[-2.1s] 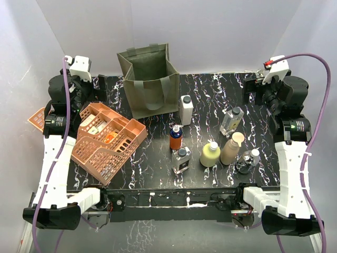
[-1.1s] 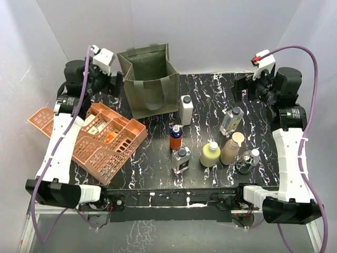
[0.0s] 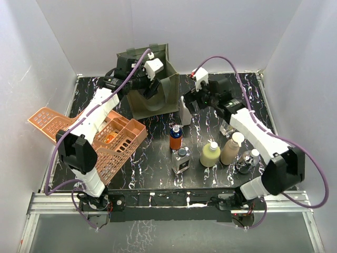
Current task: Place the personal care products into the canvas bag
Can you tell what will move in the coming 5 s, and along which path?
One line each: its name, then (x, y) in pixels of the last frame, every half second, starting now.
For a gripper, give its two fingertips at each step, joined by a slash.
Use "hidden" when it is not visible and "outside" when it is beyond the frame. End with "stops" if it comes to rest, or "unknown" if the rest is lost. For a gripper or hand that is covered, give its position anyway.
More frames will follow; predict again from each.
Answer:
olive canvas bag: (150, 83) (150, 84) (152, 86) (162, 92) (171, 97) (178, 102) (178, 102) (178, 102) (179, 102) stops
white bottle with dark cap: (186, 110) (186, 110) (190, 108) (206, 104) (211, 81) (200, 60) (185, 65) (184, 79) (185, 81) (187, 83) (188, 85)
robot's left gripper: (151, 83)/(158, 92) (154, 86)/(159, 92) (156, 88)/(160, 92) (170, 93)/(170, 94) (181, 104)/(182, 104) (183, 99)/(185, 110) (175, 87)/(181, 104) (153, 80)/(164, 89) (158, 87)/(159, 87) (153, 89)/(154, 90) (156, 91)/(157, 91)
robot's right gripper: (186, 104)/(202, 93) (182, 110)/(196, 103) (184, 108)/(192, 104) (201, 105)/(210, 101) (213, 78)/(223, 73) (196, 59)/(207, 52) (185, 63)/(195, 57) (182, 75)/(192, 70) (186, 80)/(196, 75) (194, 80)/(203, 74) (183, 82)/(192, 75)

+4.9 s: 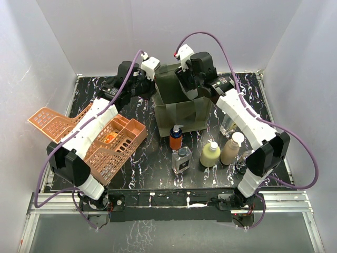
white bottle with dark cap: (188, 85) hidden hidden hidden hidden hidden hidden hidden hidden hidden (182, 105)
robot's left gripper: (156, 91)/(156, 91) (157, 91)/(158, 92) (158, 92)/(159, 92) (160, 93)/(161, 94) (162, 95)/(162, 95) (162, 93)/(163, 94) stops
robot's right gripper: (185, 81)/(193, 75) (185, 88)/(193, 83) (188, 94)/(196, 90) (192, 94)/(200, 90) (193, 94)/(201, 91) (191, 93)/(199, 89) (190, 93)/(200, 88) (187, 90)/(200, 84) (187, 86)/(201, 79) (185, 76)/(199, 69) (184, 68)/(200, 57)

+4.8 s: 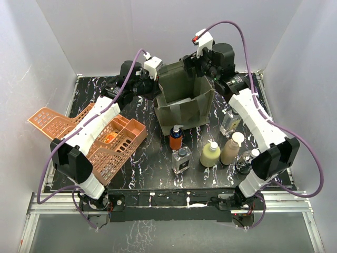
olive canvas bag: (183, 98) (183, 98) (183, 98) (183, 97) (183, 97) (182, 98) (182, 100) (185, 93) (186, 88) (188, 96) (189, 99)
white bottle with dark cap: (182, 105) (182, 105) (182, 105) hidden hidden hidden hidden hidden (182, 97) (184, 100) (185, 102)
robot's left gripper: (161, 92)/(161, 92) (161, 92)/(162, 93) (159, 91)/(159, 92) (158, 89)/(159, 90) (154, 90)/(162, 94) (157, 93)/(161, 94) (160, 101)/(161, 101) (165, 92)/(165, 93) (167, 89)/(167, 89) (170, 104)/(170, 105) (171, 108)/(171, 108)
robot's right gripper: (185, 67)/(201, 57) (179, 84)/(191, 71) (177, 94)/(185, 79) (175, 95)/(181, 79) (178, 99)/(182, 84) (181, 122)/(184, 106) (183, 111)/(190, 97) (182, 96)/(190, 84) (187, 93)/(196, 81) (193, 105)/(201, 92) (196, 112)/(203, 99)

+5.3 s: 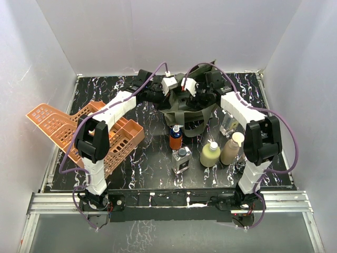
robot's left gripper: (171, 108)/(171, 108) (170, 109)/(171, 109) (171, 110)/(171, 110) (171, 111)/(171, 111) (171, 111)/(171, 111) (167, 107)/(167, 108) (167, 106)/(167, 107) (167, 105)/(167, 106) stops
robot's right gripper: (193, 107)/(198, 92) (189, 109)/(189, 93) (188, 109)/(185, 93) (186, 111)/(183, 96) (185, 110)/(181, 95) (187, 110)/(182, 97) (188, 113)/(184, 100) (185, 109)/(184, 100) (187, 112)/(187, 101) (183, 94)/(183, 93) (184, 108)/(186, 98)

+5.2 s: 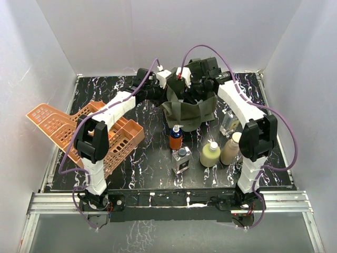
olive canvas bag: (190, 95) (186, 94) (183, 95) (185, 93) (187, 91) (187, 89) (187, 89) (187, 90) (187, 91) (187, 93) (186, 96)
white bottle with dark cap: hidden hidden (182, 95) (183, 96) (184, 99) hidden hidden hidden hidden hidden (188, 103)
robot's left gripper: (167, 102)/(168, 103) (160, 84)/(161, 84) (165, 94)/(165, 94) (168, 98)/(169, 98) (169, 102)/(170, 102) (169, 103)/(170, 103) (169, 104)/(170, 105) (170, 106)/(170, 106) (169, 106)/(169, 106) (166, 103)/(166, 103) (162, 100)/(162, 100)
robot's right gripper: (183, 104)/(186, 94) (183, 95)/(184, 93) (190, 118)/(191, 116) (185, 104)/(190, 91) (186, 106)/(189, 90) (184, 101)/(187, 85) (184, 103)/(185, 88) (185, 107)/(185, 93) (183, 108)/(183, 95) (185, 109)/(185, 96) (181, 96)/(182, 93)

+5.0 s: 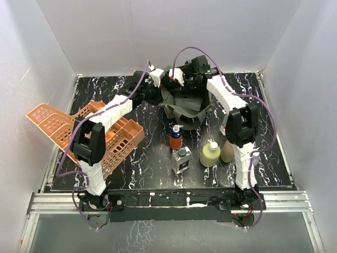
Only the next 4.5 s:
robot's left gripper: (162, 100)/(162, 100) (161, 99)/(161, 99) (162, 103)/(163, 103) (162, 106)/(163, 106) (163, 107)/(163, 108) (164, 108)/(164, 108) (165, 109)/(165, 109) (165, 110)/(165, 110) (163, 108)/(163, 108) (161, 104)/(161, 104)
robot's right gripper: (181, 94)/(182, 92) (180, 90)/(182, 83) (182, 111)/(187, 97) (185, 107)/(189, 92) (184, 104)/(187, 89) (184, 104)/(184, 91) (185, 109)/(185, 96) (184, 114)/(185, 101) (184, 113)/(185, 101) (185, 111)/(187, 100)

